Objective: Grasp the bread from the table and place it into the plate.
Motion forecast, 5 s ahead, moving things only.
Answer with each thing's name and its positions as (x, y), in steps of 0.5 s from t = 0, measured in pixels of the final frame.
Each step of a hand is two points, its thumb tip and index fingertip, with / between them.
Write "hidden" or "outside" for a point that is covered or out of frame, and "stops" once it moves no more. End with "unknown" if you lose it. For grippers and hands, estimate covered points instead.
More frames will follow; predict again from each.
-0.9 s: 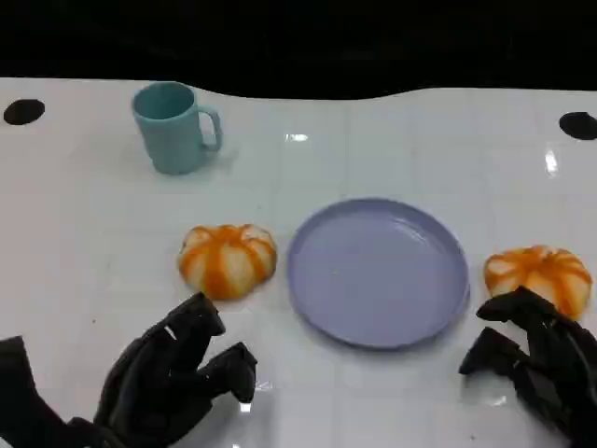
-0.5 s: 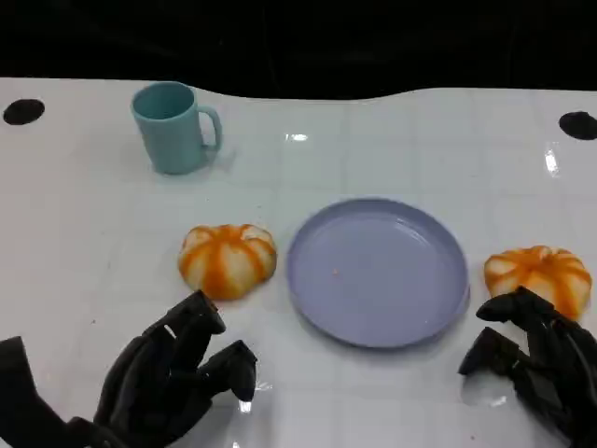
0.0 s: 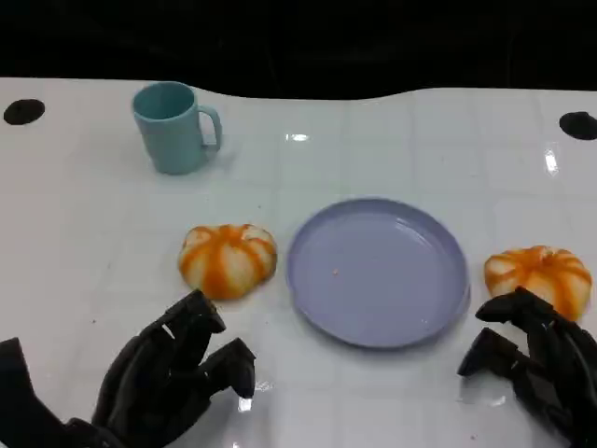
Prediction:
orange-striped bread bun: (228, 261) (228, 261) (228, 261) (228, 261) (228, 261) (227, 261) (226, 260) (219, 246) (234, 205) (326, 185) (375, 212)
left robot hand: (246, 392)/(220, 329) (243, 375)/(233, 293) (239, 358)/(247, 257) (238, 340)/(258, 227) (232, 312)/(261, 215) (223, 301)/(254, 233) (221, 293)/(248, 233) (220, 278)/(237, 225) (245, 237)/(245, 184) (335, 223)/(340, 161) (370, 247)/(385, 189)

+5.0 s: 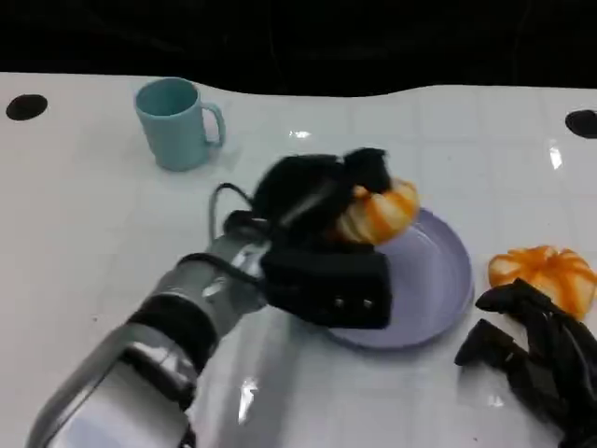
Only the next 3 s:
orange-striped bread bun: (375, 212) (400, 220) (390, 258) (383, 286) (382, 294) stops
left robot hand: (370, 247)/(385, 189) (393, 256)/(416, 199) (375, 259)/(400, 198) (355, 253)/(387, 188) (330, 241)/(365, 171) (309, 249)/(311, 177) (301, 262)/(266, 189)

